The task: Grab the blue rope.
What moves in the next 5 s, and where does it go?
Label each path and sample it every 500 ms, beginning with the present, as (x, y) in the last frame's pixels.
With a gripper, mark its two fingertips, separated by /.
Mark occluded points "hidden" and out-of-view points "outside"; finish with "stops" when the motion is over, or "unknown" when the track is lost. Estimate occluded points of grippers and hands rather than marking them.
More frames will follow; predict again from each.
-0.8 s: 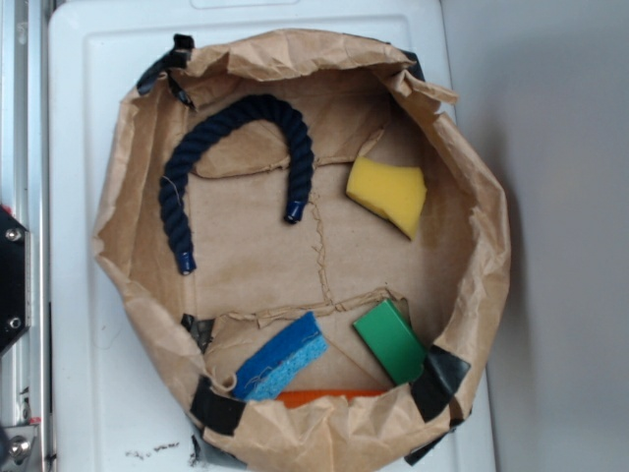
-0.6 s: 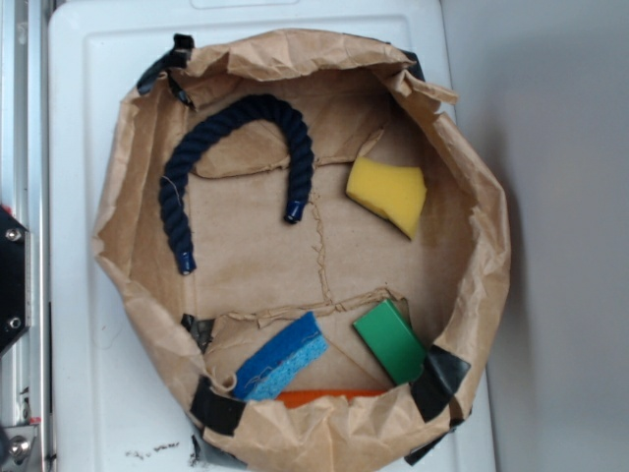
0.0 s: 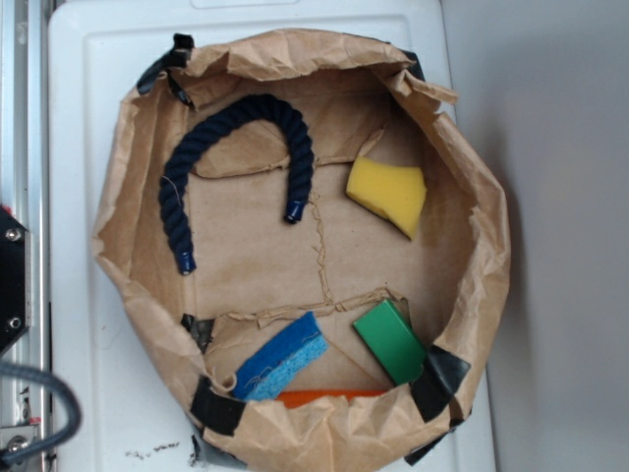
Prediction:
black robot gripper: outside outside (187, 241)/(275, 329) (187, 241)/(275, 329) (217, 238)/(301, 321) (292, 232)/(366, 299) (307, 211)/(378, 275) (307, 200)/(378, 264) (266, 186)/(339, 244) (253, 175)/(328, 227) (265, 167)/(342, 216)

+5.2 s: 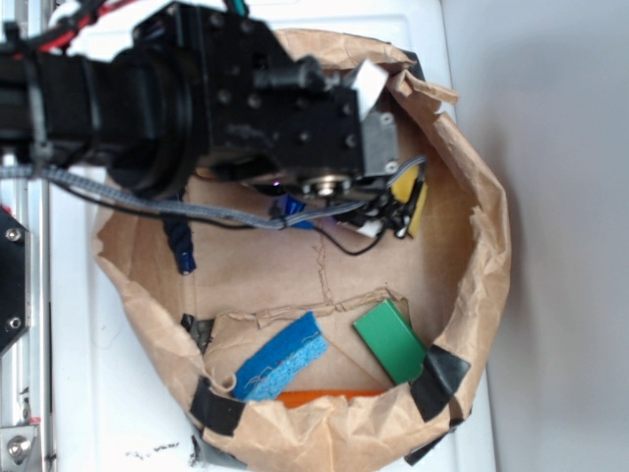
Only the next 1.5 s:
black robot gripper: (269, 164)/(348, 211) (258, 172)/(337, 211) (265, 181)/(344, 206) (256, 185)/(334, 210)

